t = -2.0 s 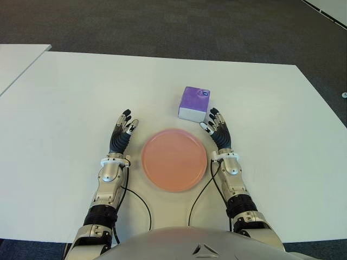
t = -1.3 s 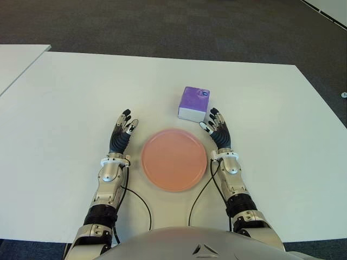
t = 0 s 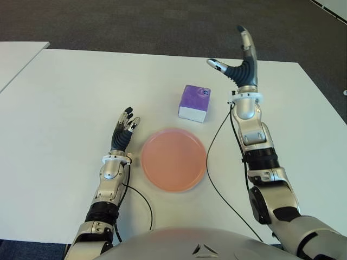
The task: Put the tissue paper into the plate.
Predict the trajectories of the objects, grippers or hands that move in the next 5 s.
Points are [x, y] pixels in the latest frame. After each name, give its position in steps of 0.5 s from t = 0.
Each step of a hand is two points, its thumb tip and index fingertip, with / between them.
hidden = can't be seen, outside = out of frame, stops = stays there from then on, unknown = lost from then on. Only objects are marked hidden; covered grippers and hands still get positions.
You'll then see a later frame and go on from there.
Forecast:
right robot hand: [208, 61]/[239, 27] [189, 70]/[209, 36] [175, 85]/[184, 50] [172, 99]/[176, 66] [176, 107]/[176, 76] [181, 106]/[182, 76] [185, 101]/[189, 73] [185, 102]/[189, 75] [182, 104]/[186, 77] [179, 107]/[181, 80] [178, 111]/[179, 85]

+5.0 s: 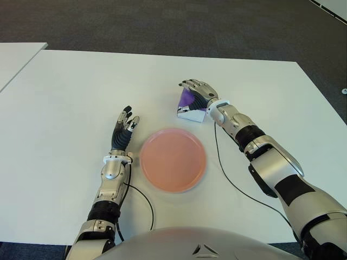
right robot hand: [178, 111]/[179, 84] [179, 113]/[180, 86] [181, 113]/[183, 88] [182, 114]/[184, 89] [183, 114]/[185, 90] [182, 116]/[185, 91] [181, 118]/[184, 93] [181, 120]/[182, 95] stops

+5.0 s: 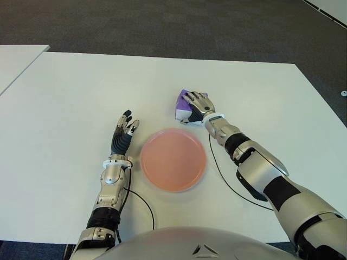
purple tissue pack: [191, 108] [193, 109] [193, 111] [194, 112] [195, 112] [207, 112] [216, 86] [213, 57] [200, 59] [191, 69] [181, 92]
right robot hand: [181, 122]/[183, 96] [181, 121]/[185, 96] [182, 122]/[187, 98] [182, 123]/[188, 100] [183, 123]/[189, 100] [194, 121]/[200, 98] [204, 98]/[213, 73] [198, 75]/[213, 45] [185, 82]/[199, 50] [178, 95]/[189, 61] [173, 117]/[179, 83]

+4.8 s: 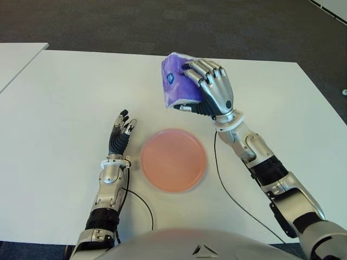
purple tissue pack: [185, 81] [176, 108] [171, 127] [167, 143] [165, 152] [165, 152] [170, 154] [173, 154] stops
right robot hand: [175, 107]/[183, 73] [172, 132]/[174, 98] [171, 149]/[169, 116] [169, 164]/[162, 133] [168, 173]/[158, 142] [167, 173]/[157, 143] [172, 181]/[153, 144] [173, 180]/[153, 141] [177, 173]/[156, 132] [202, 128]/[185, 86] [228, 103]/[219, 69]

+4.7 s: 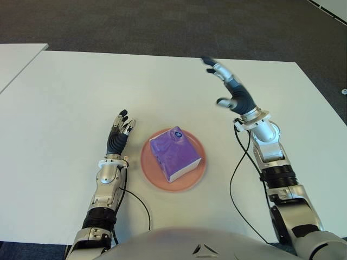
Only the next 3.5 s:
right robot hand: [217, 102]/[203, 58] [235, 104]/[229, 76] [252, 107]/[256, 94] [236, 113]/[244, 102] [219, 114]/[227, 102] [208, 116]/[216, 103] [205, 119]/[215, 105] [203, 122]/[213, 107]

